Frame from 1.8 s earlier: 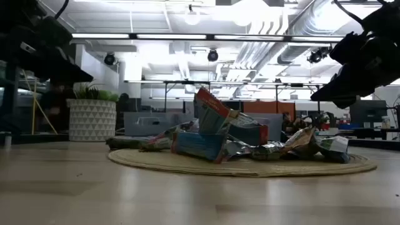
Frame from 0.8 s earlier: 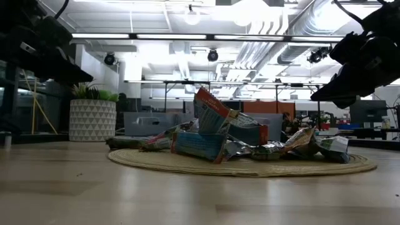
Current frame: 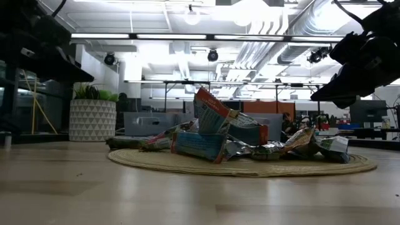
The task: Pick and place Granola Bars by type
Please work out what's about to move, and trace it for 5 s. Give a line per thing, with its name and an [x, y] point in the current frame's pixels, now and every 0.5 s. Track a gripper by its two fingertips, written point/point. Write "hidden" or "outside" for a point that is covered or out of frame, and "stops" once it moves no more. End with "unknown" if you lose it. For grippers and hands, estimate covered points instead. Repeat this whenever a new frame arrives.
robot's left gripper: [94, 80]/[93, 80] [99, 69]/[99, 68] [105, 52]/[105, 51] stops
robot's right gripper: [312, 101]/[312, 101] [310, 102]/[310, 102] [305, 100]/[305, 100] [295, 76]/[295, 76] [292, 4]/[292, 4] [288, 3]/[287, 4] [336, 32]/[314, 44] [355, 82]/[320, 89] [348, 112]/[317, 115] outside/[374, 105] outside/[367, 103]

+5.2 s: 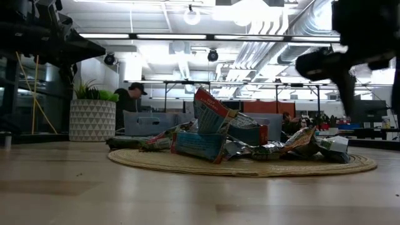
white and green granola bar: [333, 149] [333, 149] [333, 149] [334, 149] [329, 145] [295, 98] [246, 13] [219, 1] [199, 5] [219, 18] [244, 68]
orange and green granola bar: [300, 142] [300, 142] [300, 142] [301, 142] [299, 141] [299, 138] [322, 150] stops
robot's right gripper: [391, 118]/[350, 119] [350, 148]/[317, 141] [354, 151]/[321, 145] [350, 150]/[328, 147] [339, 153]/[329, 151] [300, 100]/[296, 100] outside outside outside [215, 12]/[215, 13] [243, 64]/[244, 65]

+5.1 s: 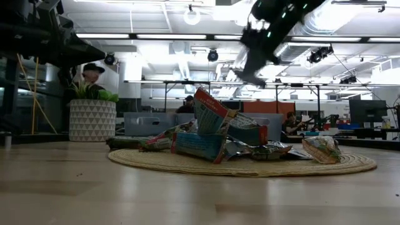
white and green granola bar: [249, 78] [254, 103] [261, 123] [262, 131] hidden hidden hidden hidden hidden hidden hidden
robot's right gripper: [242, 79]/[243, 79] [248, 121]/[249, 121] [257, 124]/[258, 124] [255, 120]/[257, 121] [221, 55]/[222, 60] [196, 6]/[197, 15] outside/[173, 2] [148, 49]/[149, 54] [143, 100]/[143, 104] [151, 130]/[151, 132] [151, 149]/[153, 148]

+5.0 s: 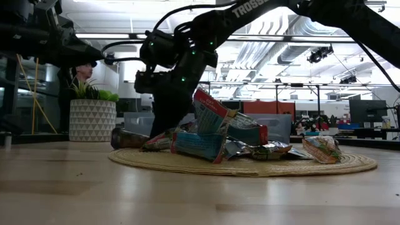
dark brown granola bar: [142, 141] [143, 122] [143, 104] [144, 67] [166, 35] [203, 26] [251, 36] [262, 84] [261, 101] [260, 104] hidden
robot's right gripper: [151, 149]/[153, 148] [153, 150]/[154, 149] [150, 133]/[151, 133] [145, 69]/[146, 71] [154, 29]/[155, 32] [198, 29]/[201, 30] [261, 36]/[262, 37] [264, 92]/[264, 92] [263, 109]/[262, 109] [260, 109]/[259, 108] [248, 92]/[248, 91]

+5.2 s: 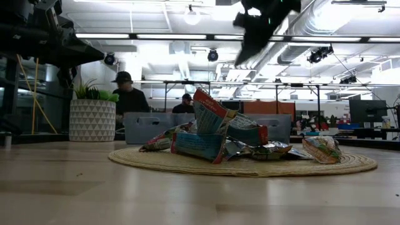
blue and red granola bar: [236, 126] [236, 126] [236, 126] [236, 126] [236, 126] [236, 127] [232, 123] [217, 102] [193, 42] [181, 4] [189, 12]
red-edged Chewy granola bar: [212, 114] [212, 114] [212, 114] [212, 114] [212, 115] [212, 115] [206, 119] [175, 141] [157, 154] stops
robot's right gripper: [234, 64]/[233, 66] [230, 1]/[228, 16] [243, 35]/[242, 53] [229, 70]/[233, 88] [221, 99]/[226, 115] [218, 121]/[224, 134] [218, 122]/[220, 128] [205, 107]/[206, 110] [184, 35]/[184, 38] outside outside

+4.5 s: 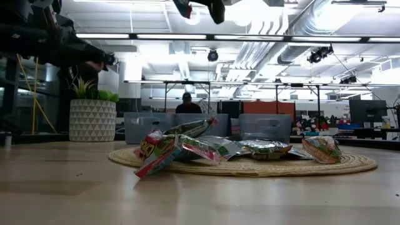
blue and red granola bar: [181, 4] [189, 12] [199, 26] [202, 44] [197, 72] [198, 101] hidden hidden hidden hidden hidden
robot's right gripper: outside outside [197, 31]/[198, 32] [198, 36]/[198, 37] [196, 81]/[197, 81] [199, 111]/[200, 112] [201, 112]/[201, 112] [185, 70]/[185, 75] outside outside [141, 24]/[145, 35]

